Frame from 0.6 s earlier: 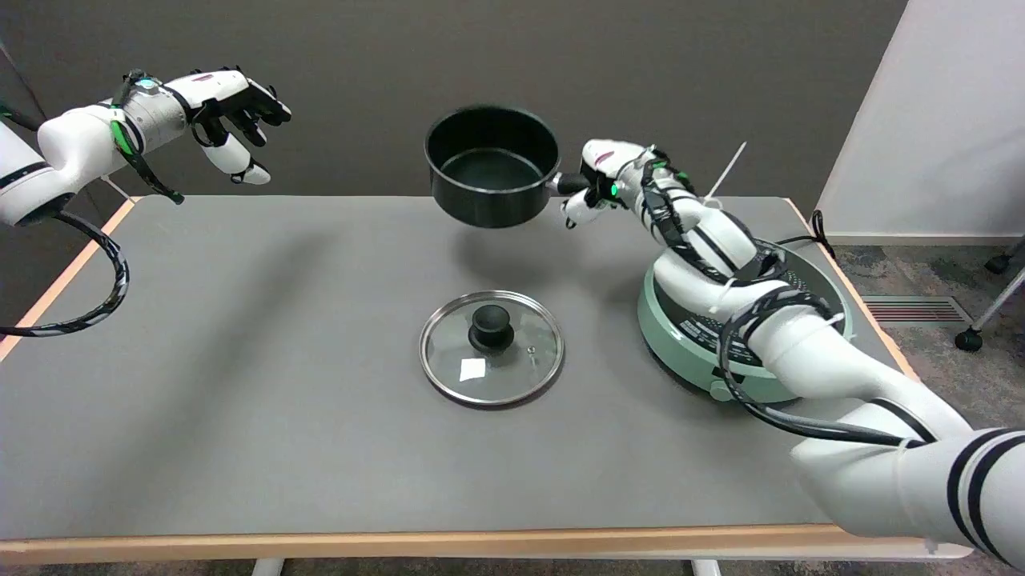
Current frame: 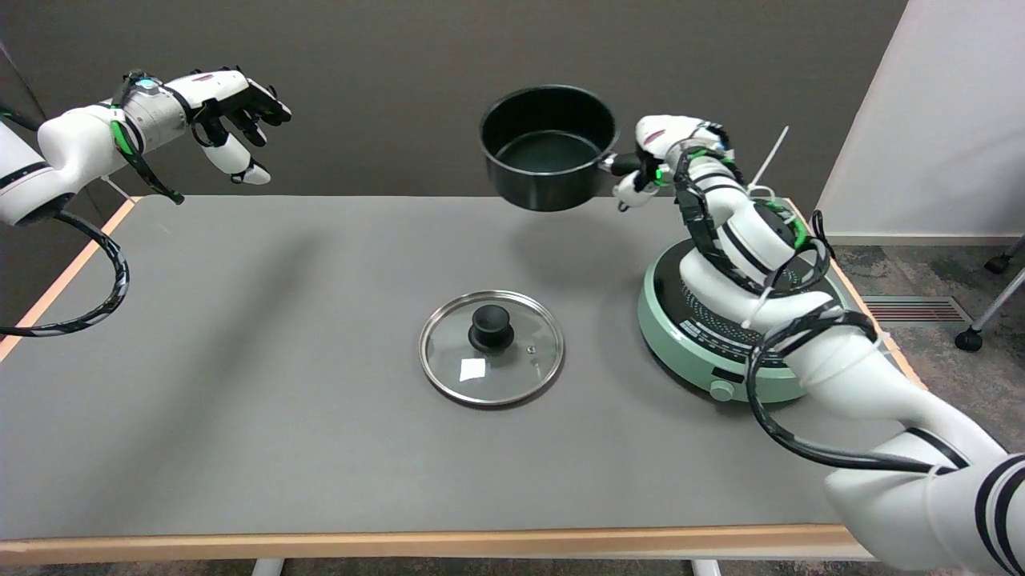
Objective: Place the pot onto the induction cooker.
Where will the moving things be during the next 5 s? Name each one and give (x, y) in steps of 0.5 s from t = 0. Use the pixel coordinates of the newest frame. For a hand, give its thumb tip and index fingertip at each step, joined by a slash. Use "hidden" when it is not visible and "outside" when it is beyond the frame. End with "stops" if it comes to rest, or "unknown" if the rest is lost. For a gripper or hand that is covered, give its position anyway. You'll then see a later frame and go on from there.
black pot: (553, 149) (613, 162) (673, 174) (719, 202) (749, 221) (751, 236) (757, 250) (766, 264) (774, 275) stops
right robot hand: (621, 205)/(639, 173) (665, 216)/(689, 188) (710, 227)/(738, 203) (746, 266)/(777, 240) (761, 302)/(798, 275) (762, 328)/(800, 303) (768, 344)/(806, 321) (776, 355)/(814, 333) (781, 363)/(818, 344) (779, 362)/(819, 343) (767, 362)/(822, 328)

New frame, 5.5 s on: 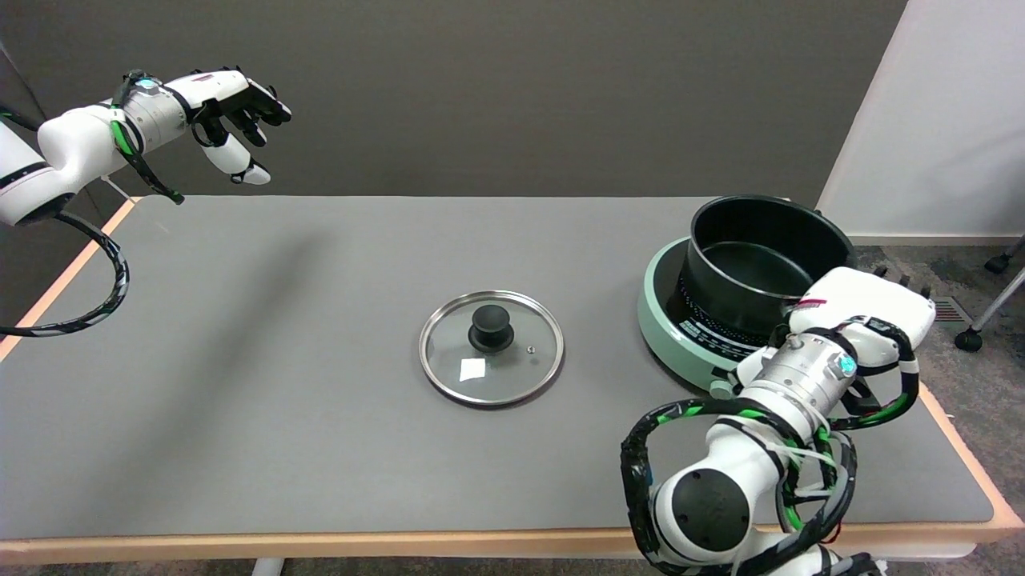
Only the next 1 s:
right robot hand: (740, 374)/(850, 294) (721, 381)/(879, 237) (695, 339)/(841, 170)

